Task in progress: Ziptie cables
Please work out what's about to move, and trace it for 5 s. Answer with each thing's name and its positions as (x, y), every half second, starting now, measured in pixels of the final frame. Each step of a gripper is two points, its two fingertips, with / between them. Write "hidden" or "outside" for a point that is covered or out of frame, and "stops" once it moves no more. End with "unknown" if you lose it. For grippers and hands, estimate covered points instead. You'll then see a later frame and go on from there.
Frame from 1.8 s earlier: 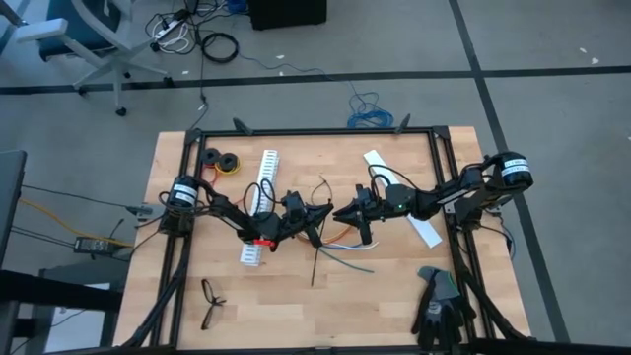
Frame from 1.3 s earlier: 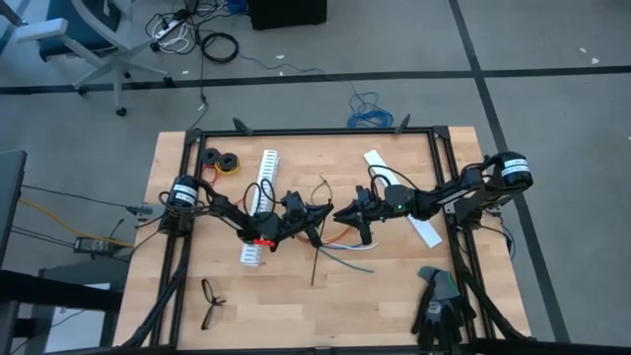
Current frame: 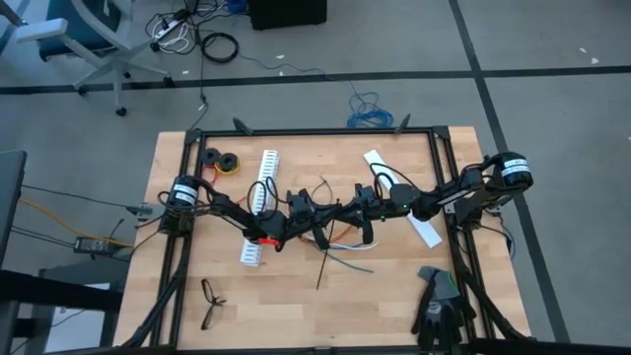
robot's left gripper: (342, 205)/(342, 205) (340, 202)/(340, 203) (336, 200)/(336, 200) (345, 203)/(345, 203) (345, 204)/(345, 205) (347, 210)/(348, 211) (350, 216)/(350, 217) (350, 218)/(351, 219) (350, 216)/(351, 217) (350, 215)/(350, 216) (325, 210)/(325, 210)
robot's right gripper: (333, 217)/(333, 214) (333, 207)/(333, 205) (333, 211)/(333, 208) (333, 215)/(333, 212) (333, 217)/(333, 217) (335, 224)/(335, 224) (337, 231)/(337, 231) (338, 233)/(338, 233) (339, 234)/(339, 234) (339, 233)/(339, 233) (344, 233)/(344, 232)

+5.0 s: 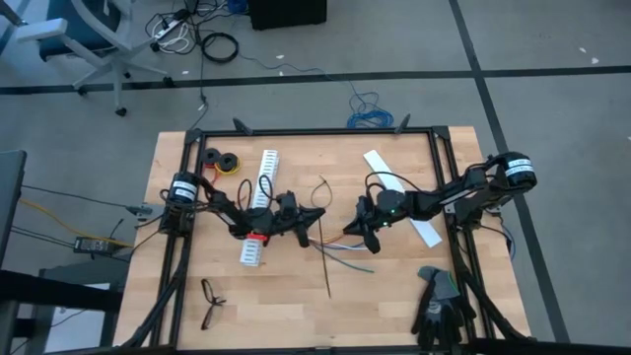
black zip tie: (323, 252) (323, 250) (326, 247) (328, 248) (333, 244) (335, 239) (334, 238) (333, 238) (336, 237) (336, 235) (331, 228)
robot's left gripper: (325, 210)/(325, 210) (324, 207)/(324, 207) (327, 204)/(327, 204) (327, 205)/(327, 205) (333, 200)/(333, 200) (332, 196)/(332, 196) (331, 194)/(331, 194) (331, 194)/(331, 194) (330, 191)/(330, 192) (333, 205)/(333, 205) (324, 205)/(324, 205)
robot's right gripper: (344, 233)/(344, 232) (346, 241)/(346, 241) (328, 243)/(327, 242) (334, 251)/(332, 248) (334, 257)/(332, 256) (342, 269)/(339, 268) (337, 260)/(337, 260) (334, 259)/(332, 259) (337, 267)/(336, 267) (335, 259)/(335, 259) (329, 233)/(329, 233)

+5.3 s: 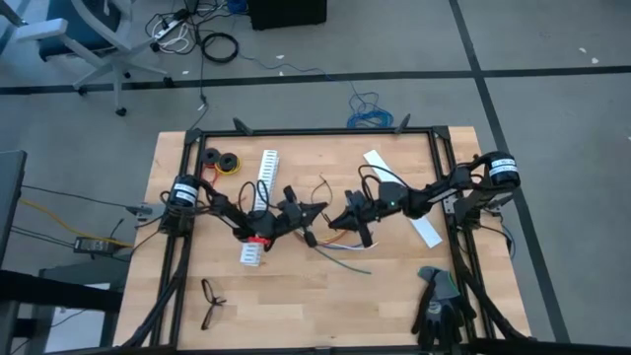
black zip tie: (328, 219) (330, 221) (330, 221) (330, 223) (330, 223) (331, 221) (327, 224) (326, 226) (325, 234) (324, 239) (323, 241)
robot's left gripper: (328, 205)/(328, 205) (330, 206)/(330, 206) (330, 206)/(330, 206) (330, 208)/(330, 208) (330, 209)/(330, 209) (330, 210)/(330, 211) (335, 213)/(336, 213) (328, 214)/(328, 214) (328, 222)/(328, 222) (330, 228)/(330, 228) (333, 230)/(333, 230)
robot's right gripper: (329, 225)/(329, 225) (331, 228)/(331, 228) (330, 227)/(330, 227) (330, 226)/(330, 226) (330, 225)/(330, 225) (329, 222)/(329, 222) (326, 221)/(326, 221) (328, 217)/(328, 216) (328, 221)/(327, 215) (328, 217)/(328, 212) (323, 220)/(322, 216)

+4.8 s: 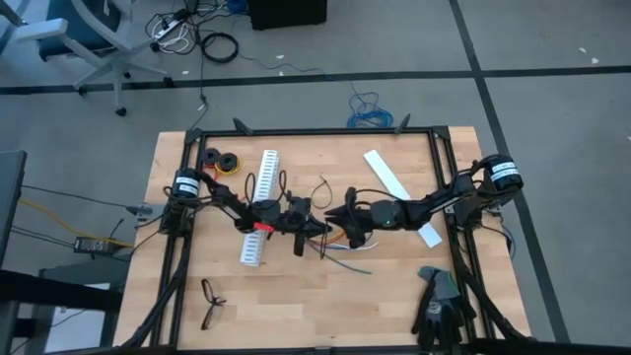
robot's right gripper: (325, 218)/(325, 214) (323, 221)/(323, 221) (325, 211)/(325, 211) (326, 219)/(325, 217) (324, 224)/(323, 222) (323, 225)/(323, 225) (324, 212)/(324, 212) (324, 214)/(324, 214) (324, 215)/(324, 214) (325, 216)/(325, 216) (329, 230)/(328, 228)

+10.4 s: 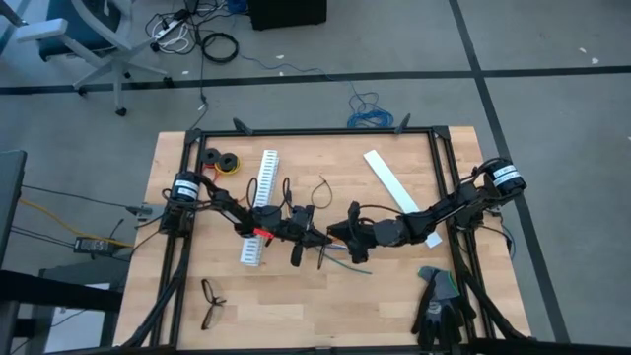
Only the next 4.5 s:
black zip tie: (321, 251) (324, 252) (328, 250) (324, 240) (324, 230) (319, 222) (309, 215) (300, 212) (295, 206) (280, 201)
robot's left gripper: (332, 242)/(332, 242) (333, 242)/(333, 242) (336, 241)/(336, 241) (332, 235)/(332, 235) (331, 228)/(331, 228) (326, 222)/(326, 222) (311, 204)/(311, 204) (301, 204)/(301, 204) (301, 196)/(301, 196) (283, 195)/(283, 195)
robot's right gripper: (328, 232)/(327, 229) (326, 235)/(326, 234) (327, 223)/(327, 223) (330, 211)/(330, 211) (336, 208)/(337, 203) (353, 199)/(355, 195) (360, 207)/(362, 203) (348, 220)/(349, 216) (326, 223)/(326, 219) (297, 209)/(298, 204)

